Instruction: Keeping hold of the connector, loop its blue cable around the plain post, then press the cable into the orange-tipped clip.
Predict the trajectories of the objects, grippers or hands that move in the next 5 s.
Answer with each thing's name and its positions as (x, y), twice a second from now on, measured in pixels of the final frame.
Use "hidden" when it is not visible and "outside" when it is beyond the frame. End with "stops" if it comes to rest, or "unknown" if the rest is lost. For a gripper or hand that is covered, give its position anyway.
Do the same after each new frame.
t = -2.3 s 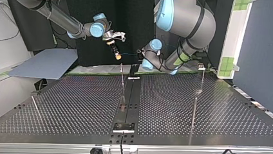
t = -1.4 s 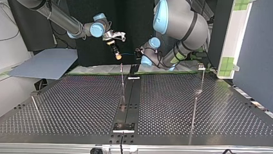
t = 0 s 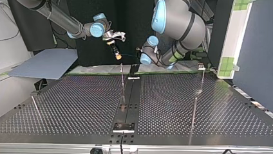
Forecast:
blue cable: (158, 52) (157, 55) (155, 57) (154, 57) (152, 55) (151, 55) (150, 56) (149, 57) (149, 57) (148, 58) (148, 59)
small cable connector: (119, 56) (117, 56) (116, 57) (112, 58) (109, 59) (107, 60) (105, 60) (103, 62) (102, 62) (101, 62) (99, 63)
robot's left gripper: (139, 59) (141, 58) (140, 60) (134, 61) (135, 61) (133, 63) (133, 64) (131, 65) stops
robot's right gripper: (119, 56) (118, 56) (116, 57) (112, 58) (109, 59) (108, 60) (105, 61) (103, 62) (103, 62) (101, 63) (99, 64)

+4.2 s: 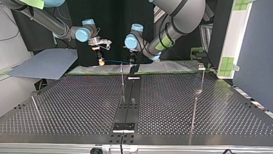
blue cable: (148, 57) (148, 59) (147, 60) (147, 61) (147, 62) (147, 63) (147, 63) (147, 63) (147, 60) (147, 58) (147, 57)
robot's left gripper: (131, 66) (129, 67) (130, 68) (130, 71) (129, 72) (130, 72) (130, 74) (132, 70) (130, 66) (127, 61) (126, 61)

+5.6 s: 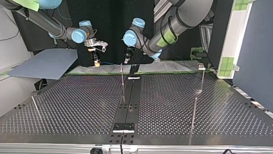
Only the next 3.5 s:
robot's left gripper: (127, 61) (129, 60) (132, 57) (137, 54) stops

